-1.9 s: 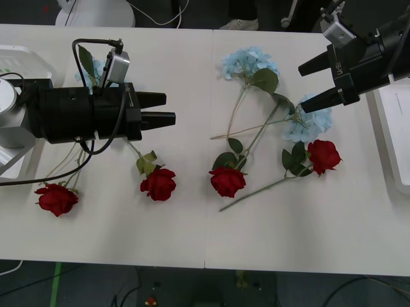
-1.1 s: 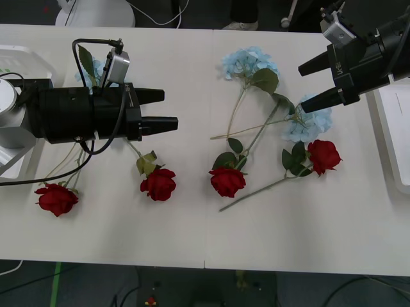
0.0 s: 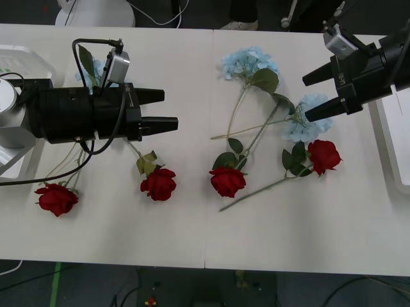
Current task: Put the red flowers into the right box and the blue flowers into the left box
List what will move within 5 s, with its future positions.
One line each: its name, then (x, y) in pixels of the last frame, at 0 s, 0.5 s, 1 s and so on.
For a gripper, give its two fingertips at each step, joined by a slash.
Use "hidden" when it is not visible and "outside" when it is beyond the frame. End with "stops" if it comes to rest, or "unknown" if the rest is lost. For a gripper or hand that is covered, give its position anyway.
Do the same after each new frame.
red rose: (300, 168) (300, 168) (300, 168) (300, 168) (300, 168) (300, 168) (300, 168) (300, 168) (300, 168) (303, 162) (324, 123)
blue hydrangea: (94, 122) (94, 122) (94, 122) (94, 122) (94, 122) (96, 122) (95, 121) (97, 119) (106, 116) stops
blue hydrangea: (299, 119) (299, 119) (299, 119) (299, 119) (299, 119) (299, 119) (299, 119) (299, 119) (299, 119) (297, 117) (294, 108)
robot's left gripper: (176, 121)/(165, 96) (147, 162)/(136, 144) (103, 113)/(81, 103) (69, 103)/(38, 91) (60, 112)/(27, 99) (85, 114)/(58, 101) (86, 117)/(69, 109) (84, 118)/(65, 110) (95, 110)/(66, 98) (94, 102)/(66, 90) (93, 105)/(86, 102)
robot's right gripper: (307, 113)/(304, 83) (317, 123)/(319, 103) (295, 126)/(328, 150) (285, 155)/(315, 183) (279, 160)/(306, 185) (280, 170)/(306, 194) (273, 167)/(297, 192) (277, 166)/(301, 191) (284, 173)/(296, 185) (290, 176)/(291, 177) (314, 141)/(314, 142)

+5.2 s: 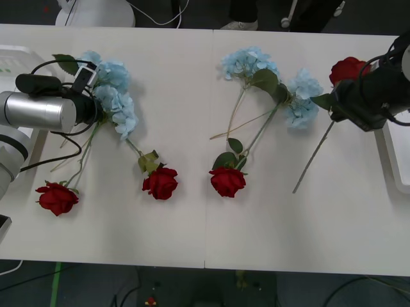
red rose: (337, 98) (397, 64) hidden (409, 58) (408, 67) (406, 83) (404, 95) stops
red rose: (66, 184) (66, 184) (66, 184) (66, 184) (66, 184) (66, 184) (66, 184) (66, 184) (66, 184) (75, 186) (81, 187)
blue hydrangea: (96, 81) (49, 38) hidden hidden hidden hidden hidden hidden (1, 113) stops
blue hydrangea: (108, 116) (108, 116) (108, 116) (108, 116) (108, 116) (108, 116) (108, 116) (108, 116) (109, 116) (106, 112) (53, 75)
robot's left gripper: (90, 103)/(90, 103) (60, 71)/(60, 71) outside outside outside outside (77, 123)/(48, 111) (104, 142)/(79, 124) (112, 143)/(90, 129) (104, 132)/(103, 132) (58, 94)/(58, 94)
robot's right gripper: (334, 116)/(335, 117) outside outside outside outside outside (389, 81)/outside (313, 74)/(340, 103) (277, 98)/(305, 122) (270, 115)/(296, 135) (263, 119)/(288, 139)

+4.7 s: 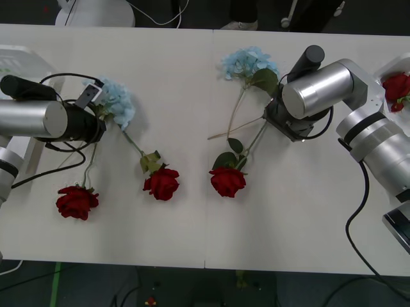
blue hydrangea: (104, 109) (18, 52) hidden (3, 99) (9, 98) (13, 97) stops
blue hydrangea: (291, 105) (288, 107) (289, 107) (289, 108) (292, 106) (302, 80) (276, 35) (220, 12) (162, 12) (123, 22) (117, 25)
robot's left gripper: (98, 125)/(98, 125) (17, 78)/(17, 77) outside outside outside (11, 80)/outside (62, 132)/(32, 119) (76, 138)/(45, 131) (101, 142)/(82, 129) (149, 134)/(126, 113) (165, 129)/(147, 115)
robot's right gripper: (266, 116)/(291, 137) (262, 119)/(287, 139) (256, 109)/(278, 132) (254, 114)/(275, 136) (263, 124)/(266, 126) (280, 109)/(280, 109) (272, 66)/(272, 66) (213, 35)/(213, 36) (155, 37)/(155, 37) (117, 57)/(117, 57) (115, 63)/(116, 62)

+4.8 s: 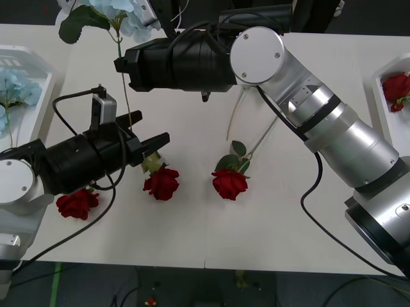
red rose: (81, 187) (81, 187) (81, 187) (81, 187) (81, 187) (81, 187) (81, 187) (81, 187) (81, 187) (81, 187) (72, 191)
blue hydrangea: (116, 26) (119, 24) (122, 23) (111, 19) hidden hidden (5, 78) stops
robot's left gripper: (167, 134)/(143, 115) (155, 119)/(149, 115) (149, 113)/(148, 113) (102, 104)/(101, 104) outside outside outside outside (3, 76)/outside (71, 103)/(69, 145) (91, 148)/(89, 183)
robot's right gripper: (115, 63)/(116, 62) (115, 63)/(116, 62) (115, 62)/(116, 61) (103, 68)/(132, 56) (155, 41)/(183, 62) (205, 50)/(221, 88) (249, 68)/(241, 103) (271, 91)/(250, 118) (262, 121)/(242, 148) (264, 138)/(242, 164) (264, 134)/(241, 158)

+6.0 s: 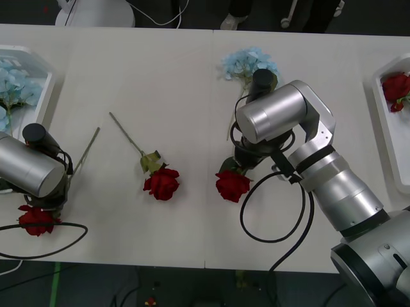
red rose: (242, 166) (244, 169) (250, 172) (259, 176) (268, 180) (300, 157) (349, 118) (397, 78) hidden hidden hidden
red rose: (49, 202) (40, 194) (38, 164) (41, 118) (44, 73) (74, 58) (121, 63) (168, 68) (171, 67) (177, 64) (199, 58)
robot's left gripper: (61, 171)/(60, 204) (56, 185)/(55, 194) (53, 167)/(53, 168) (32, 102)/(32, 102) (54, 66)/(54, 67) (89, 77)/(89, 77) (184, 90)/(184, 90) (187, 77)/(187, 77) (187, 65)/(186, 65) (193, 82)/(193, 82) (212, 75)/(212, 75)
robot's right gripper: (263, 145)/(240, 166) (269, 152)/(246, 173) (275, 154)/(251, 174) (275, 158)/(258, 171) (262, 168)/(262, 168) (283, 156)/(283, 156) (340, 115)/(340, 116) (394, 77)/(394, 76) outside outside outside

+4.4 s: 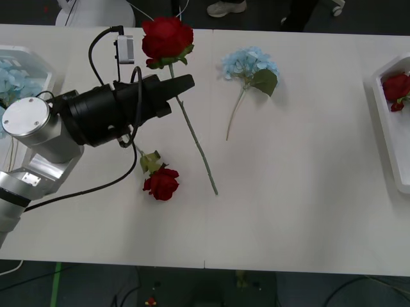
red rose: (173, 65) (193, 59) (222, 51) (229, 53) (231, 53) (233, 44) (236, 49) (236, 49) (235, 49) (236, 48) (250, 53)
robot's left gripper: (192, 78)/(192, 78) (206, 77)/(205, 77) (232, 71)/(232, 71) (242, 73)/(241, 72) (241, 72)/(241, 72) (246, 61)/(246, 61) (249, 64)/(249, 64) (249, 64)/(249, 64) (250, 65)/(250, 65) (257, 66)/(238, 64) (158, 89)/(149, 89)
robot's right gripper: outside outside outside (354, 97)/(377, 93) (320, 140)/(327, 136) (291, 174)/(295, 163) (256, 173)/(265, 160) (234, 168)/(242, 159) (230, 160)/(230, 160) (230, 159)/(230, 159) (241, 155)/(241, 155)

